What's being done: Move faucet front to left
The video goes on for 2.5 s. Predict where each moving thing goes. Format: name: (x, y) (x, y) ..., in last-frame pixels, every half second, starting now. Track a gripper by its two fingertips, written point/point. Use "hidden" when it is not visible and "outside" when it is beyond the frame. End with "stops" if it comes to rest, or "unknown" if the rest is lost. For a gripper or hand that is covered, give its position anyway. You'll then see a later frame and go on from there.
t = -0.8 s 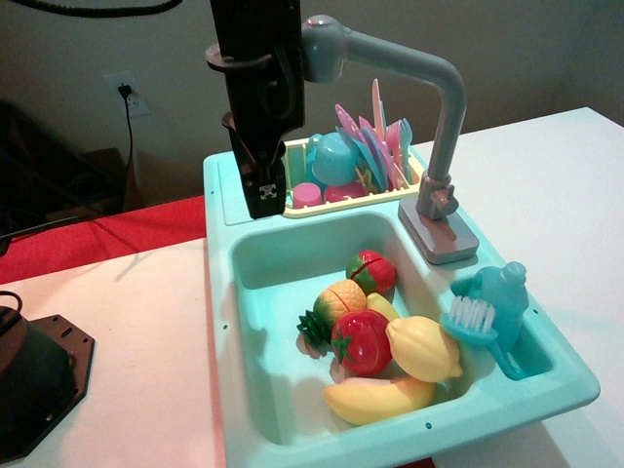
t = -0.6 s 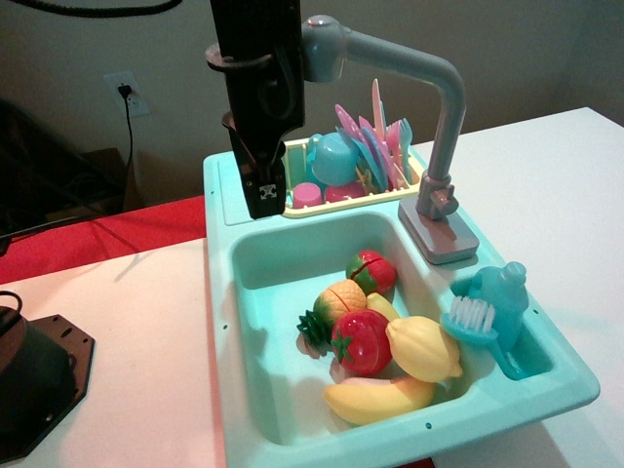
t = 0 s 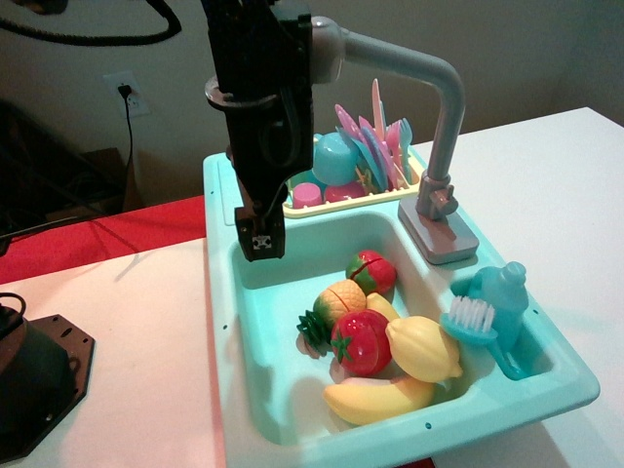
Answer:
black robot gripper: (264, 257)/(252, 214) (276, 286)/(261, 241) (335, 275)/(316, 228) (336, 244)/(314, 201) (303, 211)/(278, 175) (254, 167)/(225, 146)

